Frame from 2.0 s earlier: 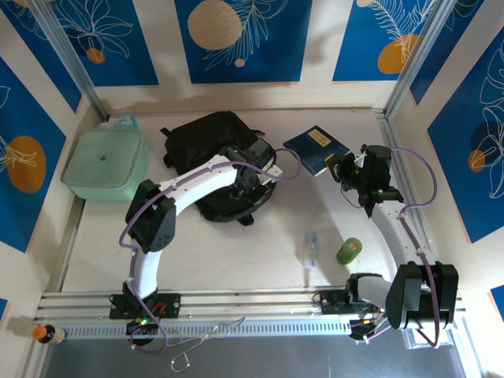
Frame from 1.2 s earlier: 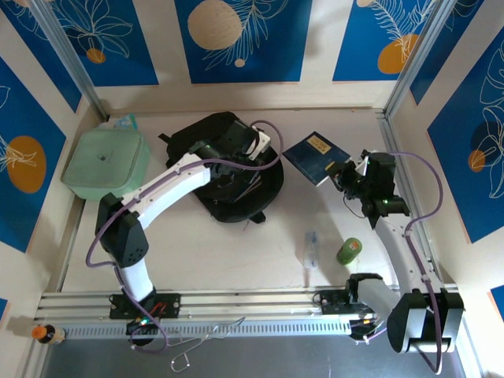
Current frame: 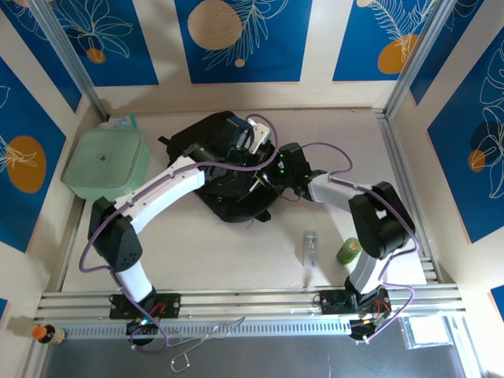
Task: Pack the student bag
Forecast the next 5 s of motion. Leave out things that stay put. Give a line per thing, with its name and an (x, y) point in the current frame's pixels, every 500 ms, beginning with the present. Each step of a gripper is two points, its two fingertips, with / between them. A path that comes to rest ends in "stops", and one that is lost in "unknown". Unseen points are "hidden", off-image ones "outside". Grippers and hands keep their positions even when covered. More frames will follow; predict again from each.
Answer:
black backpack: (227, 166) (227, 166) (227, 166) (227, 166) (227, 166) (229, 165) (234, 163) (240, 160) stops
robot's left gripper: (261, 158)/(261, 158) (261, 157)/(261, 158) (244, 165)/(261, 172) (189, 194)/(202, 188) (203, 197)/(210, 190) (212, 193)/(212, 193) (225, 186)/(225, 186) (228, 183)/(229, 183) stops
robot's right gripper: (258, 175)/(258, 176) (246, 172)/(252, 179) (298, 162)/(306, 176) (302, 172)/(313, 186) (293, 175)/(305, 188) (271, 186)/(285, 194) (261, 186)/(276, 189) (238, 204)/(246, 204) (240, 200)/(248, 201) (240, 199)/(245, 199) (256, 202)/(257, 202)

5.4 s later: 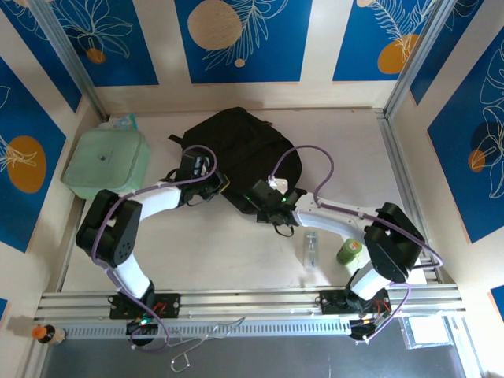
black backpack: (242, 159) (241, 158) (226, 154) (224, 153) (223, 153) (221, 153) (222, 157) (222, 160) (222, 160) (224, 161) (225, 164)
robot's left gripper: (226, 183)/(227, 183) (222, 182)/(223, 182) (187, 184)/(198, 173) (189, 201)/(198, 186) (202, 197)/(207, 188) (204, 195)/(205, 193) (199, 201)/(200, 200) (182, 201)/(195, 195) (231, 187)/(246, 191) (245, 197)/(249, 199) (245, 202)/(248, 203)
robot's right gripper: (274, 210)/(274, 210) (287, 196)/(287, 196) (240, 189)/(241, 189) (215, 199)/(215, 199) (215, 201)/(216, 201) (247, 197)/(247, 197) (268, 187)/(268, 187) (268, 184)/(269, 184) (268, 185)/(268, 185) (271, 183)/(271, 183) (274, 173)/(274, 173)

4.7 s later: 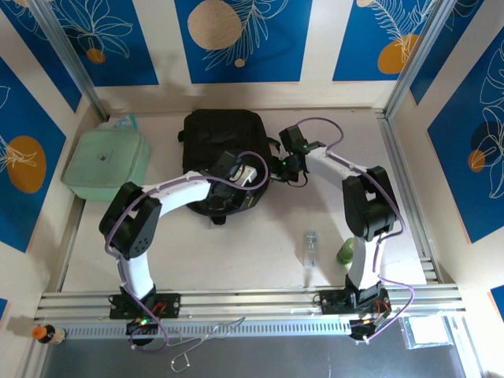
black backpack: (225, 161) (225, 165) (229, 174) (233, 183) stops
robot's left gripper: (245, 201)/(248, 203) (245, 208)/(248, 210) (250, 233)/(254, 235) (226, 208)/(245, 214) (225, 170)/(244, 171) (237, 169)/(250, 169) (240, 177)/(256, 178) (246, 173)/(257, 172) (247, 175)/(254, 175) (248, 172)/(249, 172) (237, 172)/(237, 172)
robot's right gripper: (272, 177)/(272, 177) (274, 180)/(274, 180) (282, 198)/(284, 199) (282, 168)/(298, 174) (273, 165)/(288, 173) (270, 179)/(280, 184) (270, 183)/(280, 188) stops

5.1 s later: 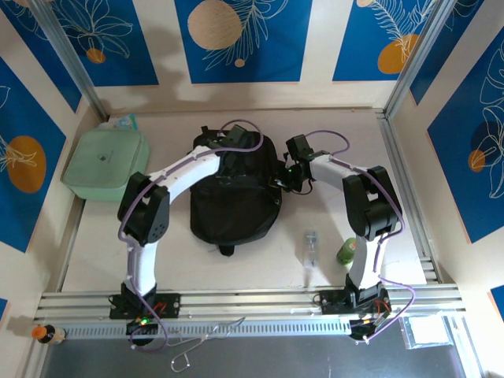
clear plastic case: (311, 250) (311, 250) (311, 250) (311, 249) (308, 249) (306, 241) (276, 193) (256, 194) (254, 193) (243, 176) (240, 160)
robot's left gripper: (229, 171)/(230, 171) (195, 179)/(196, 179) (169, 181)/(188, 176) (167, 182)/(192, 173) (171, 181)/(197, 172) (188, 182)/(211, 174) (216, 180)/(231, 169) (242, 183)/(252, 177) (249, 182)/(254, 179) (235, 164)/(237, 161) (228, 143)/(229, 140)
robot's right gripper: (274, 185)/(278, 187) (270, 178)/(273, 179) (283, 178)/(299, 182) (301, 240)/(322, 243) (301, 248)/(315, 252) (302, 240)/(313, 243) (270, 195)/(279, 195) (252, 197)/(260, 196) (248, 196)/(256, 195) (246, 182)/(260, 184) (246, 161)/(252, 172)

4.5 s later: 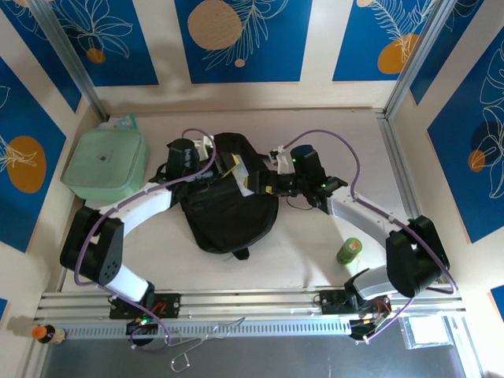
clear plastic case: (243, 176) (240, 160) (237, 154) (250, 170) (267, 191) (257, 185) (247, 180) (241, 175) (244, 175) (239, 179) (245, 201)
robot's left gripper: (235, 164)/(238, 162) (228, 143)/(229, 140) (225, 147)/(226, 143) (203, 176)/(218, 169) (207, 185)/(221, 184) (219, 188)/(223, 189) (225, 198)/(227, 198) (212, 192)/(222, 195) (211, 187)/(216, 188) (221, 197)/(223, 197) (222, 199)/(226, 201)
robot's right gripper: (246, 183)/(260, 185) (246, 162)/(253, 173) (242, 159)/(242, 162) (255, 176)/(257, 178) (269, 193)/(272, 195) (271, 191)/(274, 194) (256, 180)/(259, 182) (241, 176)/(244, 178) (246, 177)/(249, 179) (240, 177)/(243, 179) (247, 203)/(250, 206)

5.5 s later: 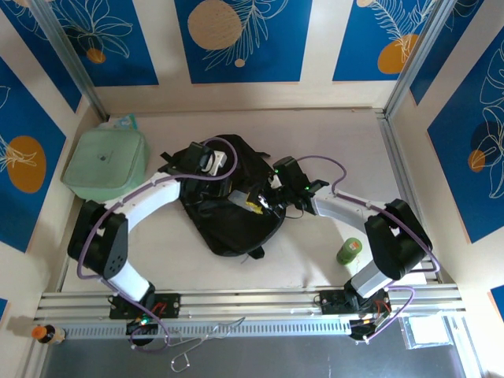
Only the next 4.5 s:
black backpack: (228, 194) (235, 191) (231, 188) (228, 187) stops
clear plastic case: (245, 201) (256, 191) (246, 184) (235, 186) (234, 183) (232, 180) (228, 177) (223, 176) hidden hidden
robot's left gripper: (217, 185)/(227, 187) (213, 194)/(221, 195) (217, 196)/(223, 197) (208, 191)/(219, 192) (185, 188)/(206, 187) (176, 195)/(197, 189) (178, 197)/(194, 191) (179, 195)/(194, 187) (182, 193)/(193, 187) (194, 190)/(197, 188)
robot's right gripper: (249, 203)/(252, 206) (258, 191)/(260, 194) (245, 187)/(247, 189) (234, 184)/(241, 191) (247, 188)/(253, 193) (235, 183)/(237, 185) (226, 179)/(228, 180) (217, 175)/(226, 180) (236, 179)/(247, 183) (267, 197)/(280, 202)

